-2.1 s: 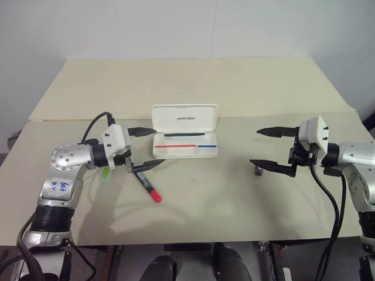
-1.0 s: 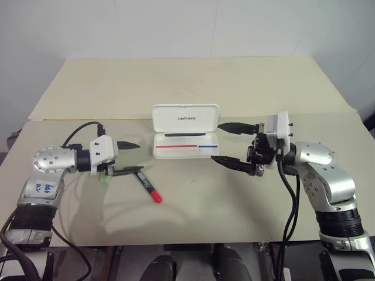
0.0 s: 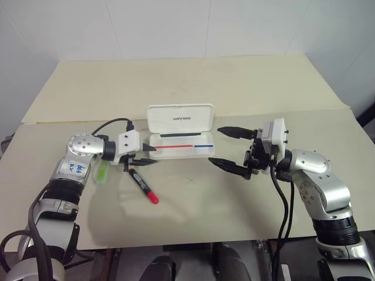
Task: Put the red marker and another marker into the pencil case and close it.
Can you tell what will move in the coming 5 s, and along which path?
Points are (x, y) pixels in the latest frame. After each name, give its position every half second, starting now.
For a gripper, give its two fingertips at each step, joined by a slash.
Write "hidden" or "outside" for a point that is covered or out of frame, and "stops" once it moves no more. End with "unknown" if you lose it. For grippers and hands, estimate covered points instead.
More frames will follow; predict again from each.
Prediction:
white pencil case: (183, 132) (183, 132) (180, 131) (183, 137) (192, 147) (196, 153) (198, 157) stops
left gripper: (157, 150)/(158, 161) (162, 153)/(162, 162) (163, 155)/(164, 160) (166, 162)/(167, 167) (173, 174)/(174, 178) (176, 179)/(176, 184) (177, 182)/(178, 187) (178, 179)/(175, 201) (179, 175)/(175, 202) (180, 170)/(176, 198) (176, 161)/(173, 191)
right gripper: (217, 129)/(208, 159) (217, 128)/(208, 157) (217, 125)/(207, 155) (219, 127)/(211, 157) (224, 130)/(217, 161) (233, 141)/(228, 172) (245, 146)/(241, 177) (243, 143)/(238, 174) (238, 143)/(233, 173) (233, 143)/(229, 173) (230, 140)/(226, 169)

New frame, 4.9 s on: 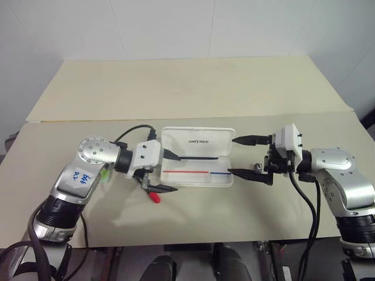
black marker with red cap: (145, 186) (145, 186) (145, 186) (145, 186) (145, 186) (144, 186) (138, 190) (135, 193) (135, 193) (165, 172) (182, 165)
left gripper: (181, 160)/(178, 190) (157, 164)/(151, 197) (141, 167)/(131, 196) (150, 167)/(135, 194) (149, 174)/(133, 199) (150, 183)/(133, 205) (145, 189)/(136, 200) (143, 193)/(140, 199) (145, 193)/(142, 199) (173, 170)/(171, 177) (189, 162)/(189, 169)
right gripper: (231, 140)/(227, 170) (225, 139)/(222, 168) (214, 142)/(214, 173) (218, 142)/(215, 174) (221, 142)/(216, 173) (221, 141)/(216, 171) (221, 139)/(216, 170) (221, 138)/(216, 169) (220, 138)/(215, 169) (222, 143)/(219, 174) (224, 146)/(221, 177)

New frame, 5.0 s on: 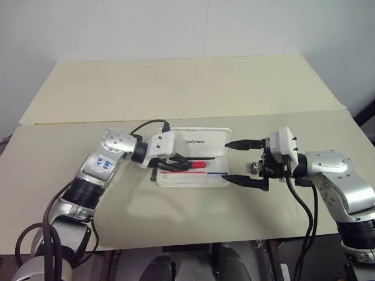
left gripper: (189, 162)/(189, 169) (190, 162)/(189, 170) (198, 154)/(197, 176) (197, 153)/(195, 179) (192, 157)/(190, 177) (160, 160)/(165, 179) (123, 164)/(141, 180) (95, 167)/(122, 180) (93, 170)/(120, 178) (90, 172)/(117, 175) (94, 174)/(114, 175)
right gripper: (224, 146)/(221, 177) (224, 144)/(220, 174) (224, 143)/(220, 174) (222, 142)/(218, 173) (222, 142)/(217, 172) (218, 141)/(214, 171) (212, 140)/(210, 170) (206, 140)/(206, 171) (204, 140)/(204, 171) (203, 139)/(202, 170) (202, 138)/(201, 169)

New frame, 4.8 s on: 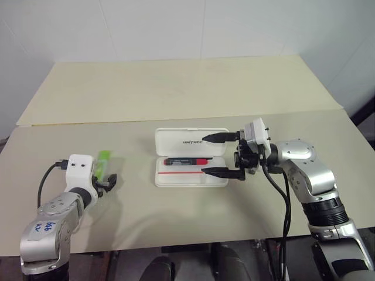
green highlighter: (102, 167) (108, 168) (107, 150) (148, 150) (166, 164) (176, 172) (181, 177) stops
left gripper: (90, 173)/(116, 174) (100, 175)/(112, 176) (98, 157)/(111, 159) (137, 153)/(144, 163) (156, 163)/(160, 174) (167, 168)/(169, 180) (171, 172)/(172, 184) (174, 167)/(174, 188) (174, 160)/(175, 188) (174, 155)/(177, 186) (178, 154)/(181, 185)
right gripper: (202, 139)/(201, 170) (203, 138)/(201, 168) (204, 137)/(203, 167) (229, 142)/(227, 173) (236, 142)/(232, 173) (238, 140)/(233, 171) (235, 139)/(229, 170) (232, 138)/(225, 169) (229, 139)/(223, 169) (240, 144)/(229, 169) (260, 155)/(240, 168)

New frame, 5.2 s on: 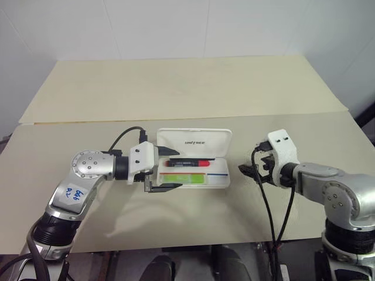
small metal pencil sharpener: (254, 169) (254, 169) (254, 169) (259, 157) (250, 146) (221, 149) (223, 171) (216, 176) (210, 178) stops
left gripper: (180, 153)/(183, 184) (179, 154)/(183, 184) (178, 153)/(182, 184) (177, 153)/(181, 184) (175, 153)/(180, 184) (175, 154)/(179, 185) (180, 157)/(184, 188) (182, 154)/(187, 184) (181, 153)/(187, 183) (176, 151)/(182, 181) (158, 144)/(163, 174)
right gripper: (261, 159)/(238, 167) (268, 160)/(245, 165) (262, 165)/(244, 169) (264, 155)/(253, 160) (252, 143)/(245, 148) (219, 146)/(216, 153) (221, 167)/(220, 175) (214, 172)/(213, 180) (207, 170)/(207, 182) (209, 158)/(209, 183) (224, 142)/(225, 169)

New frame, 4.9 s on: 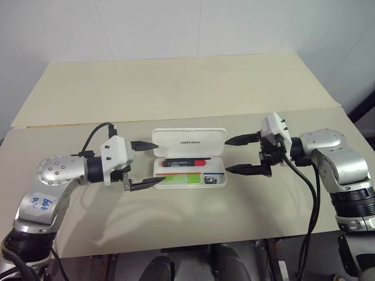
white pencil case: (192, 158) (192, 158) (192, 158) (192, 158) (191, 164) (190, 169) stops
left gripper: (159, 146)/(165, 178) (154, 136)/(159, 157) (150, 126)/(153, 136) (150, 121)/(151, 123) (160, 134)/(161, 136) (170, 147)/(170, 149) (176, 158)/(176, 161) (181, 168)/(181, 170) (170, 177)/(169, 179) (173, 177)/(172, 179) (172, 174)/(172, 176)
right gripper: (224, 143)/(225, 169) (224, 140)/(224, 167) (224, 137)/(222, 165) (224, 135)/(221, 162) (223, 133)/(220, 160) (223, 131)/(219, 158) (222, 132)/(218, 159) (222, 133)/(217, 160) (223, 134)/(217, 160) (222, 133)/(216, 159) (221, 129)/(215, 155)

